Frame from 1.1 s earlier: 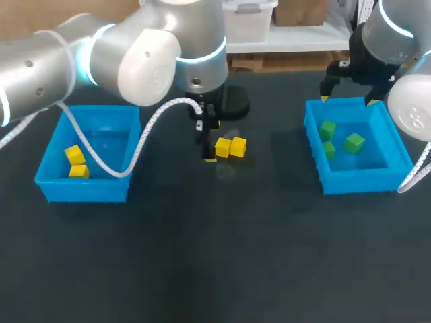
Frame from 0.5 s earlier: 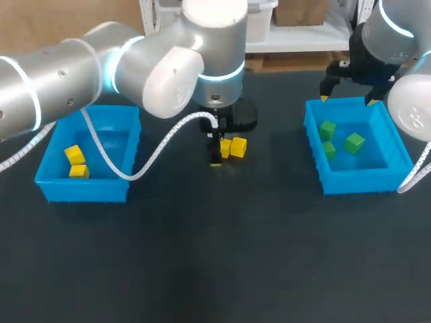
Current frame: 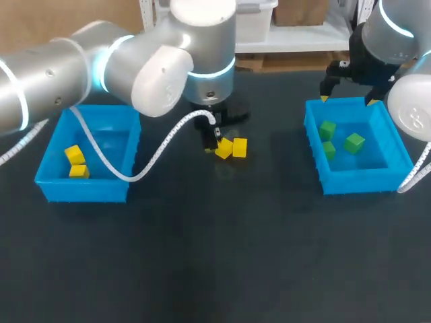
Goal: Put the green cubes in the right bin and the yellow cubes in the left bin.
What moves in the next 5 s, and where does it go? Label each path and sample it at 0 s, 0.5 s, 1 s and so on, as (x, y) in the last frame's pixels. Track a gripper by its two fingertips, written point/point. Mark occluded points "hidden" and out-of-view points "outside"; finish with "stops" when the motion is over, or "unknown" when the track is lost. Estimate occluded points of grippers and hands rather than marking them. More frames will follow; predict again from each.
yellow cube: (224, 148) (224, 148) (224, 148) (224, 148) (224, 148) (208, 127) (158, 108) (107, 132) (96, 156) stops
robot's left gripper: (209, 149)/(210, 150) (186, 133)/(189, 140) (205, 127)/(217, 154) (212, 133)/(226, 160) (220, 140)/(231, 156) (215, 127)/(221, 136) (162, 97)/(171, 105) (91, 118)/(102, 124) (100, 107)/(125, 128) (181, 101)/(203, 127) (220, 122)/(246, 143)

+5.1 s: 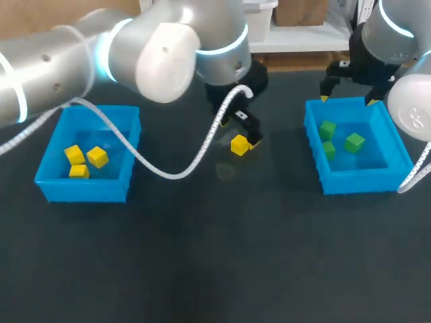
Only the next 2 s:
yellow cube: (240, 145) (240, 145) (240, 145) (240, 146) (217, 110)
robot's left gripper: (225, 125)/(251, 146) (232, 130)/(257, 152) (223, 133)/(249, 155) (235, 140)/(249, 152) (231, 114)/(240, 121)

